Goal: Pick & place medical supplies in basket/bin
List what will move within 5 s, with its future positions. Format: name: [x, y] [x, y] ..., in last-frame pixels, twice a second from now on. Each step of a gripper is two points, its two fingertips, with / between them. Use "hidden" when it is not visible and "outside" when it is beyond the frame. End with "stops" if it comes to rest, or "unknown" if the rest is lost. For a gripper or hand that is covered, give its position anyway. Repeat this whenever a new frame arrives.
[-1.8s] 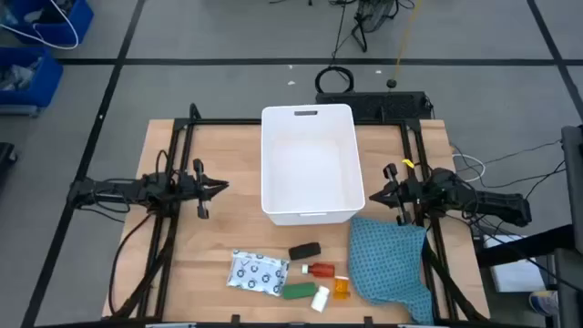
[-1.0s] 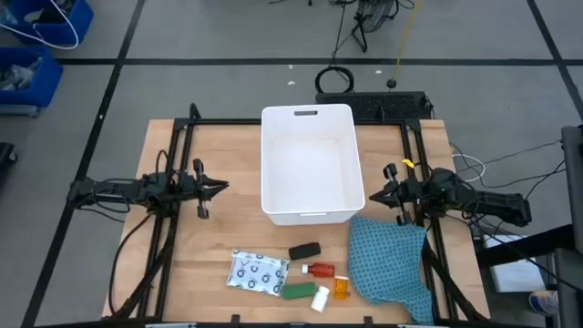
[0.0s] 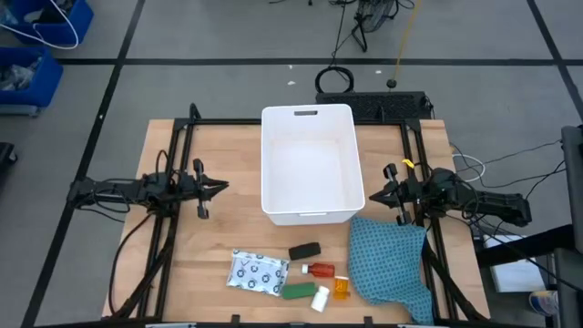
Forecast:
robot's left gripper: [229, 183]/[229, 186] [229, 183]/[229, 186] [229, 183]/[229, 186] [229, 184]/[229, 186] [226, 181]/[226, 183] [227, 181]/[227, 184] [251, 209]/[250, 224] [256, 238]/[254, 262] [264, 252]/[262, 274] [264, 253]/[263, 272] [261, 268]/[261, 268]

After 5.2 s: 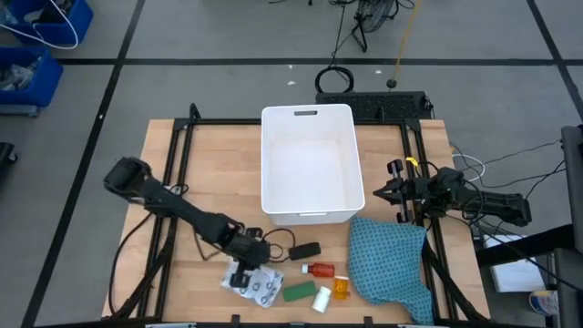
white patterned pouch: [252, 281] [239, 241] [229, 191] [239, 179] [262, 169] [288, 174] [313, 179] [306, 183] stops
robot's left gripper: [260, 266]/[260, 266] [235, 223]/[235, 223] [218, 179]/[218, 179] [224, 165]/[224, 165] [271, 143]/[271, 143] [309, 147]/[309, 147] [313, 166]/[313, 166] [310, 169]/[310, 170] [301, 142]/[301, 156] [249, 148]/[249, 149] [243, 176]/[243, 176]

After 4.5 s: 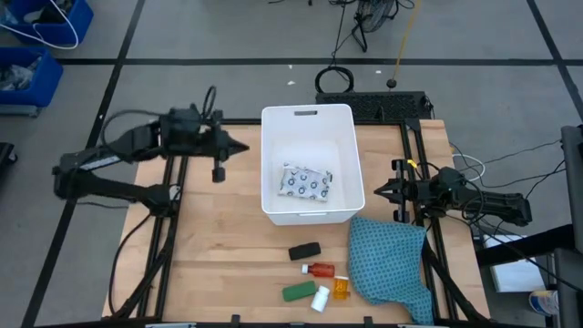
robot's left gripper: [249, 148]/[249, 149] [243, 176]/[243, 176] [240, 178]/[240, 179] stops
robot's right gripper: [374, 193]/[374, 193] [376, 192]/[376, 192] [375, 194]/[375, 194] [388, 192]/[388, 192] [354, 216]/[354, 216] [341, 258]/[340, 258] [344, 283]/[339, 276] [348, 294]/[335, 280] [345, 301]/[330, 289] [346, 295]/[332, 284] [341, 293]/[333, 286]

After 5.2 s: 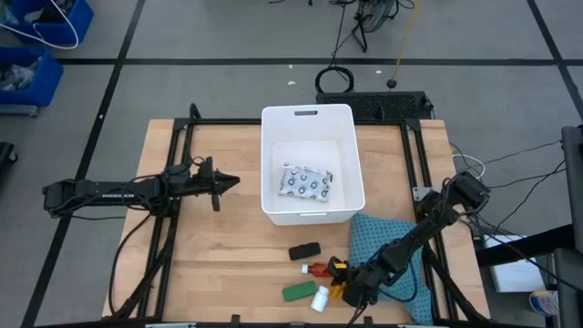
orange pill bottle: [339, 288] [353, 249] [368, 211] [368, 178] [347, 154] [326, 130] [314, 136] [304, 149] [306, 158] [306, 161] [303, 151]
robot's left gripper: [240, 179]/[240, 181] [240, 180]/[240, 182] [240, 179]/[240, 182] [240, 176]/[240, 178] [237, 166]/[237, 169] stops
robot's right gripper: [338, 293]/[331, 287] [343, 268]/[338, 256] [378, 204]/[376, 191] [371, 180]/[373, 169] [360, 165]/[363, 154] [324, 131]/[327, 120] [301, 146]/[301, 137] [306, 151]/[305, 142] [309, 162]/[308, 154] [307, 161]/[307, 149] [309, 148]/[310, 133]

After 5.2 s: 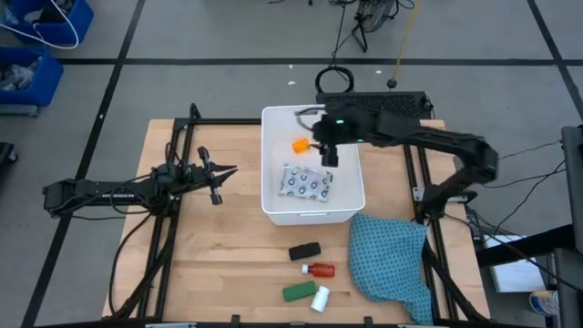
robot's left gripper: [237, 167]/[238, 169] [238, 168]/[238, 171] [237, 167]/[238, 170] [237, 167]/[238, 170] [235, 163]/[236, 166] [236, 164]/[237, 166] [240, 168]/[240, 171] [254, 197]/[254, 200] [288, 245]/[288, 249] [308, 258]/[307, 269] [296, 282]/[297, 305]
robot's right gripper: [312, 142]/[314, 128] [345, 155]/[345, 154] [357, 174]/[357, 174] [361, 175]/[361, 175] [361, 175]/[361, 175] [362, 175]/[362, 175] [361, 175]/[361, 175] [360, 168]/[360, 168] stops

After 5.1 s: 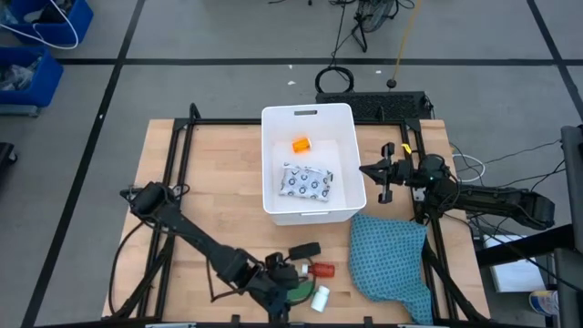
green bandage roll: [299, 292] [299, 292] [300, 292] [298, 297] [287, 275] [265, 234] [250, 206] [238, 182] [227, 159] [246, 137] [280, 125]
robot's left gripper: [294, 282]/[296, 304] [293, 285]/[295, 306] [294, 284]/[295, 304] [293, 297]/[293, 305] [283, 275]/[282, 280] [264, 232]/[263, 237] [228, 176]/[228, 180] [220, 163]/[221, 167] [230, 160]/[232, 164] [238, 136]/[240, 140] [304, 142]/[303, 146]

